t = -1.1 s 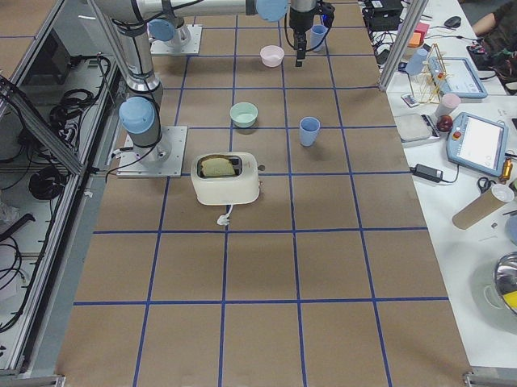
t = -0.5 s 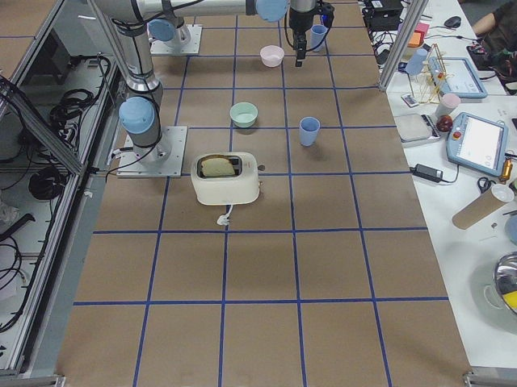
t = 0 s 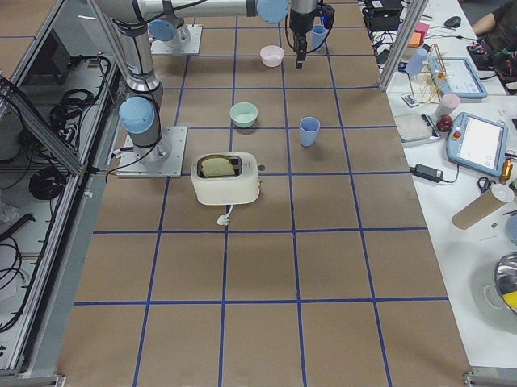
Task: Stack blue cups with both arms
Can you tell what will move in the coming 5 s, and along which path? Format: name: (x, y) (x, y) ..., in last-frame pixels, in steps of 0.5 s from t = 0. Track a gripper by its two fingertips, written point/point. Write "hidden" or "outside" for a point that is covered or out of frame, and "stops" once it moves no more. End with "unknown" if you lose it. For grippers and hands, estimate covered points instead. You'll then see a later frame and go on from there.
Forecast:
blue cup: (309, 131) (309, 131) (309, 131) (309, 131) (310, 130) (312, 126) (314, 123) (317, 116) (317, 115) (312, 98) (305, 74)
left gripper: (299, 69)/(299, 62) (307, 96)/(307, 89) (314, 121)/(313, 113) (311, 133)/(311, 125) (312, 137)/(311, 129) (314, 133)/(313, 127) (317, 129)/(316, 124) (321, 123)/(320, 119) (321, 122)/(321, 117) (315, 105)/(315, 100) (306, 80)/(306, 76)
right gripper: outside outside outside (320, 38)/(319, 32) (320, 39)/(319, 34) (319, 42)/(319, 38) (317, 47)/(317, 43) (304, 69)/(304, 65) (299, 72)/(299, 69) outside outside

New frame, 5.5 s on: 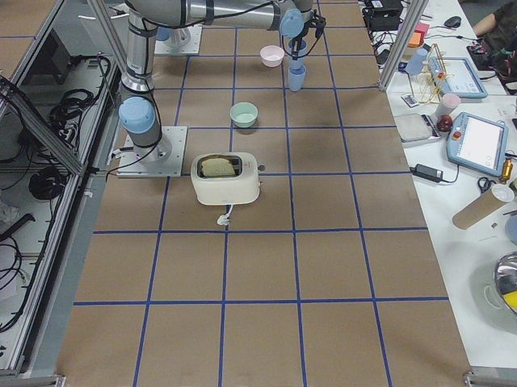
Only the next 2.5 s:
blue cup: (297, 49) (297, 59) (297, 69) stops
left gripper: (296, 55)/(296, 51) (296, 63)/(296, 58) (297, 70)/(297, 64) (307, 68)/(307, 62) (316, 66)/(315, 60) (305, 66)/(304, 60)

